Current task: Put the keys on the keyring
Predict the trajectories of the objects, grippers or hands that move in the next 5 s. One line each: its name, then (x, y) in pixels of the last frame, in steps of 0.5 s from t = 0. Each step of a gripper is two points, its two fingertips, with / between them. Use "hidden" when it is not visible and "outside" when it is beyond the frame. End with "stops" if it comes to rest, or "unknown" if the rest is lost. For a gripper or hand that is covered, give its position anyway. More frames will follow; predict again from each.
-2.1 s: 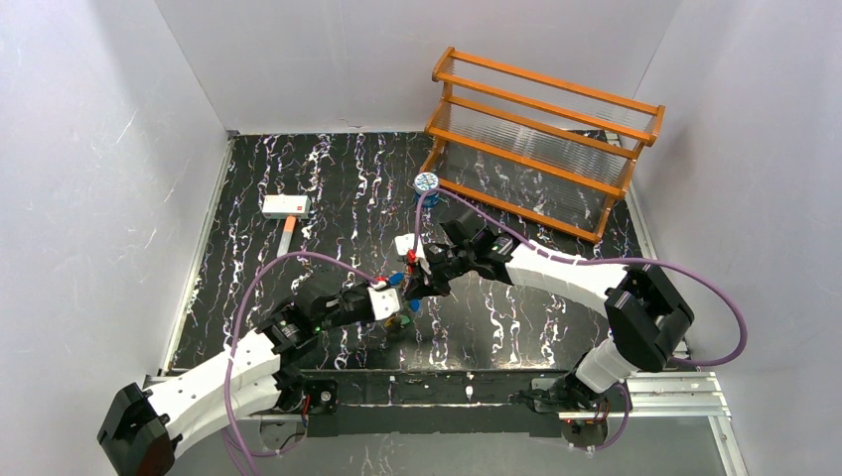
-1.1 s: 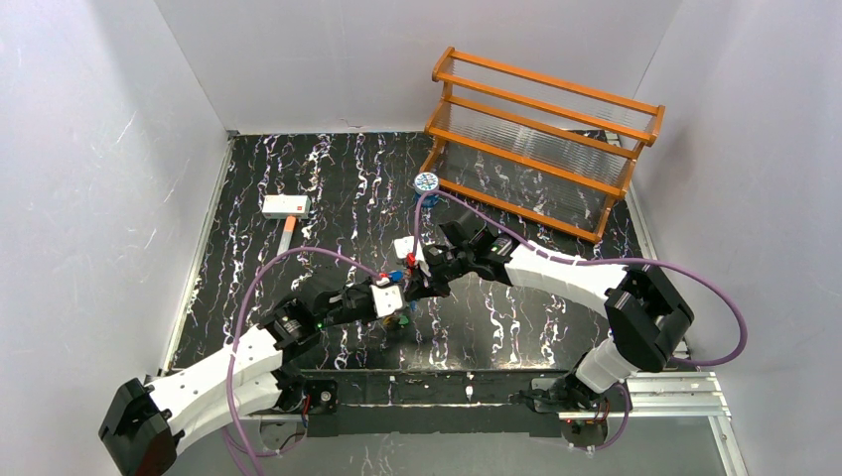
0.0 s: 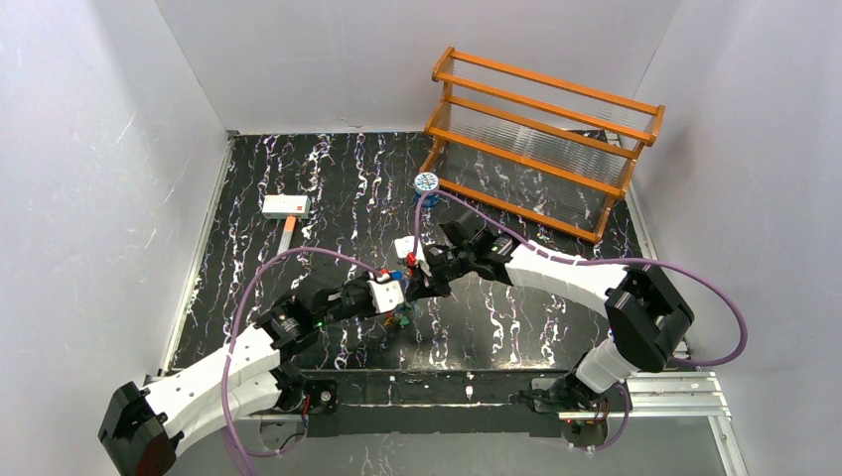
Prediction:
robot's left gripper: (396, 284)/(399, 294) (402, 287)/(405, 298) (397, 292)/(401, 303) (405, 294)/(407, 304) stops
robot's right gripper: (405, 298)/(405, 298) (408, 302)/(408, 302) (408, 302)/(408, 302) (407, 302)/(407, 302) (407, 300)/(407, 297) (418, 285)/(415, 267) (419, 290)/(416, 278) (418, 291)/(418, 291) (417, 293)/(417, 293) (411, 297)/(411, 296) (414, 291)/(413, 280)

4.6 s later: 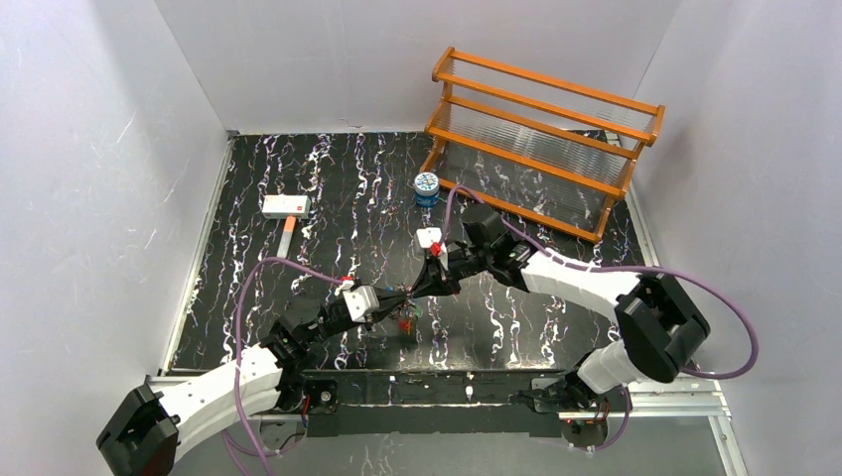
robot's left gripper: (411, 296)/(411, 296) (411, 294)/(411, 294) (410, 294)/(410, 294) (410, 294)/(410, 294) (399, 275)/(405, 288) (392, 281)/(396, 290) (396, 290)/(398, 298) (398, 289)/(399, 293) stops

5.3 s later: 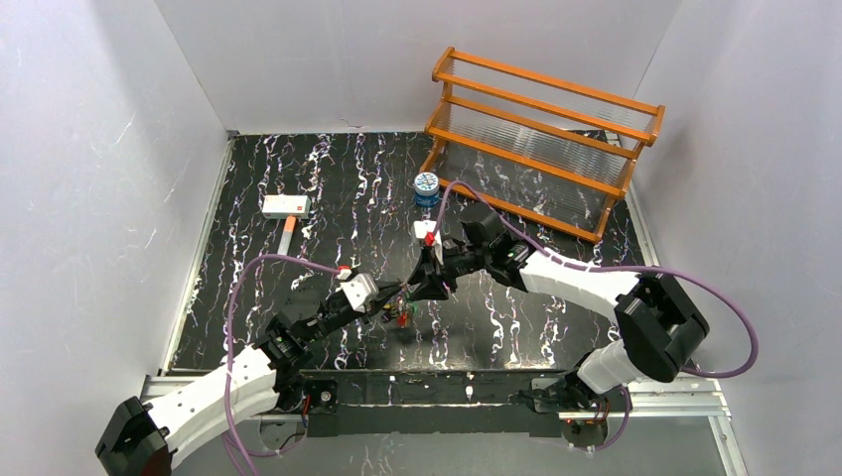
robot's left gripper: (403, 285)/(403, 285) (403, 284)/(403, 284) (403, 285)/(403, 285) (403, 284)/(403, 284) (393, 275)/(399, 284) (387, 276)/(390, 282) (394, 286)/(397, 293) (391, 300)/(394, 308) stops
robot's right gripper: (409, 299)/(407, 283) (412, 286)/(412, 268) (405, 286)/(403, 273) (403, 284)/(403, 283) (406, 280)/(406, 280) (403, 287)/(403, 287) (395, 298)/(395, 298) (391, 303)/(391, 303) stops

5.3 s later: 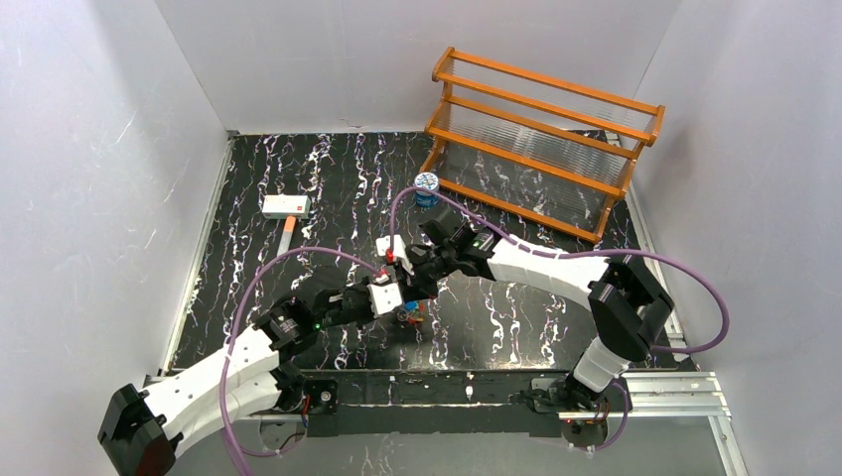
robot's left gripper: (397, 302)/(397, 302) (399, 300)/(399, 300) (401, 294)/(401, 294) (401, 295)/(401, 295) (401, 295)/(401, 295) (401, 293)/(401, 293) (401, 292)/(401, 292) (401, 292)/(401, 292) (386, 275)/(392, 284) (383, 285)/(388, 296) (391, 299)/(394, 309)
robot's right gripper: (396, 302)/(396, 301) (401, 299)/(399, 280) (402, 296)/(401, 283) (406, 291)/(406, 291) (406, 299)/(406, 298) (407, 305)/(404, 289) (403, 301)/(401, 291) (400, 294)/(400, 294) (404, 284)/(404, 284) (395, 299)/(395, 299) (391, 303)/(391, 303)

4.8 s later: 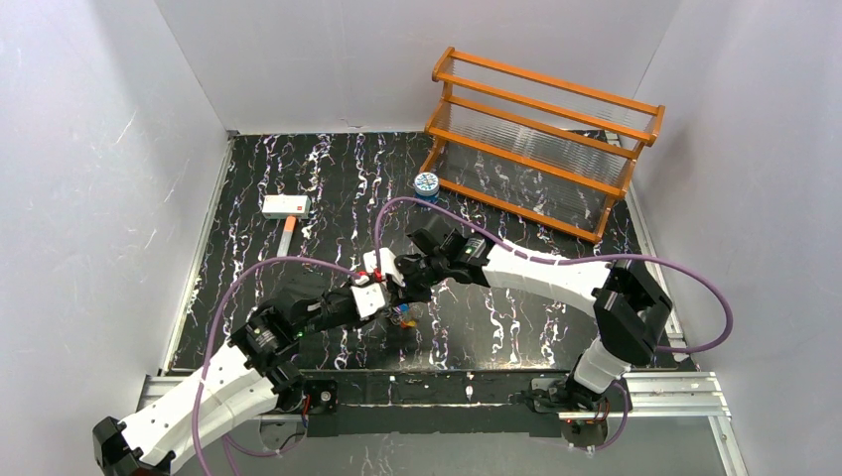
robot's right gripper: (391, 304)/(391, 304) (392, 302)/(392, 302) (392, 301)/(392, 301) (397, 303)/(397, 303) (400, 303)/(400, 303) (401, 307)/(401, 307) (399, 304)/(399, 304) (401, 306)/(401, 306) (401, 305)/(400, 297) (411, 297)/(409, 279) (408, 297)/(407, 291)

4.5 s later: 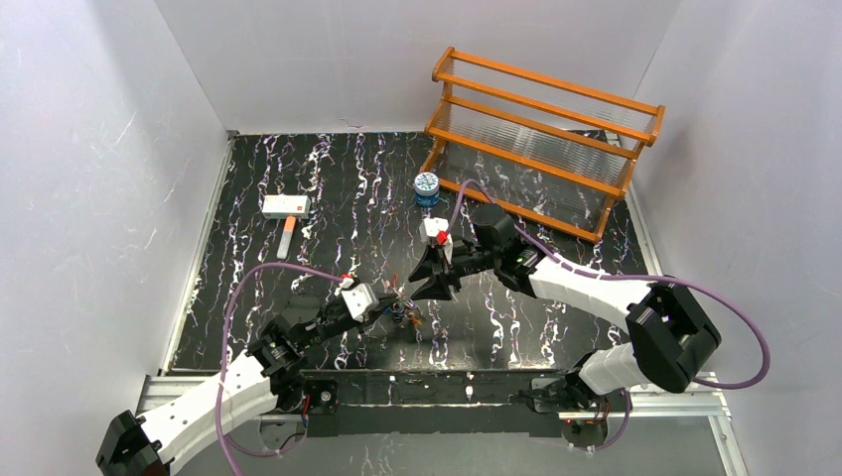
robot's left gripper: (400, 298)/(400, 298) (402, 297)/(402, 297) (402, 298)/(402, 298) (403, 299)/(403, 299) (404, 299)/(404, 299) (404, 299)/(404, 299) (404, 283)/(404, 283) (383, 226)/(414, 243) (314, 232)/(345, 225) (295, 243)/(329, 236) (291, 251)/(324, 245)
robot's right gripper: (411, 297)/(408, 279) (408, 297)/(407, 291) (408, 298)/(408, 298) (408, 301)/(408, 301) (402, 305)/(401, 304) (400, 314)/(399, 290) (418, 289)/(426, 256) (443, 266)/(460, 238) (508, 235)/(539, 226) (525, 252)/(559, 248) (527, 239)/(561, 234)

